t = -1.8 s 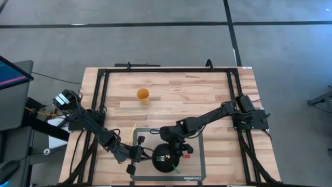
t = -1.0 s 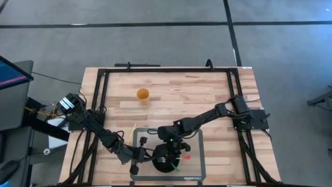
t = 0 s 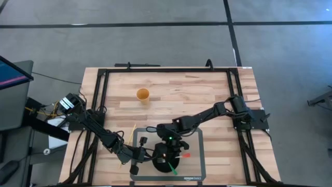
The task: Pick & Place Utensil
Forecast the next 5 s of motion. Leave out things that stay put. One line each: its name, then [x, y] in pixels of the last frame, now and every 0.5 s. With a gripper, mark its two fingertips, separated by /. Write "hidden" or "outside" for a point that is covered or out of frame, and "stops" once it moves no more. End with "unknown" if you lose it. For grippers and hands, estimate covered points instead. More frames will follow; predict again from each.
robot's left gripper: [153, 160]/[153, 160] [153, 160]/[153, 160] [154, 161]/[154, 161] [154, 154]/[154, 154] [157, 140]/[157, 142] [160, 127]/[160, 129] [157, 110]/[157, 112] [153, 98]/[153, 99] [146, 96]/[147, 98] [145, 98]/[145, 99] [146, 99]/[146, 100]
robot's right gripper: [169, 162]/[171, 161] [165, 163]/[167, 163] [170, 155]/[172, 154] [177, 138]/[178, 135] [187, 130]/[188, 127] [195, 126]/[195, 125] [192, 124]/[192, 124] [189, 117]/[189, 116] stops

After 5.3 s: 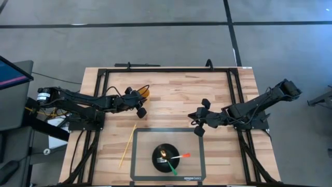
orange plastic cup: [143, 96] [143, 95] [143, 95] [143, 95] [143, 95] [143, 95] [145, 95] [149, 96] [155, 99] [157, 106] [155, 114]
robot's left gripper: [146, 98]/[147, 100] [145, 100]/[145, 101] [145, 100]/[145, 100] [145, 99]/[146, 101] [146, 96]/[148, 102] [145, 94]/[147, 99] [146, 97]/[147, 99] [152, 102]/[152, 102] [157, 103]/[157, 104] [157, 113]/[158, 113] [156, 118]/[156, 118]

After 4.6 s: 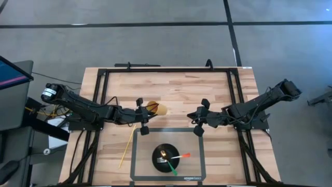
orange plastic cup: [157, 108] [154, 115] [150, 125] [145, 131] [144, 134] [144, 135] stops
robot's left gripper: [157, 114]/[157, 114] [156, 119]/[156, 120] [148, 131]/[148, 131] [146, 137]/[146, 137] [145, 139]/[146, 139] [145, 140]/[145, 143] [146, 139]/[146, 143] [145, 132]/[145, 136] [137, 123]/[138, 127] [130, 127]/[132, 131] [125, 135]/[127, 138]

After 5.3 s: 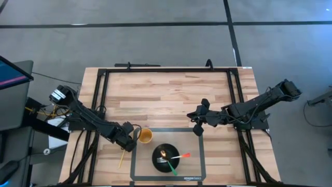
yellow chopstick: [128, 146] [126, 145] [123, 143] [127, 128] [133, 115] [141, 116] [146, 123] [151, 128] [153, 132] stops
robot's left gripper: [127, 137]/[130, 139] [129, 136]/[130, 138] [130, 136]/[130, 136] [134, 125]/[134, 125] [135, 109]/[135, 109] [141, 107]/[141, 107] [149, 117]/[149, 117] [155, 124]/[155, 124] [157, 130]/[157, 131] stops

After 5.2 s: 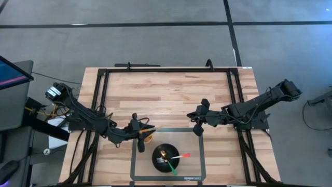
robot's left gripper: [155, 127]/[156, 130] [148, 118]/[148, 121] [142, 110]/[143, 114] [139, 107]/[140, 110] [137, 95]/[139, 98] [134, 93]/[135, 96] [132, 97]/[133, 99] [128, 98]/[129, 100] [127, 100]/[128, 103] [129, 104]/[129, 107] [129, 104]/[129, 107]
robot's right gripper: [187, 115]/[187, 115] [187, 115]/[187, 115] [187, 115]/[187, 115] [192, 110]/[192, 110] [207, 110]/[207, 109] [211, 108]/[211, 108] [219, 104]/[219, 104] [220, 105]/[220, 105] [215, 112]/[215, 111] [213, 114]/[213, 113] [212, 115]/[212, 115]

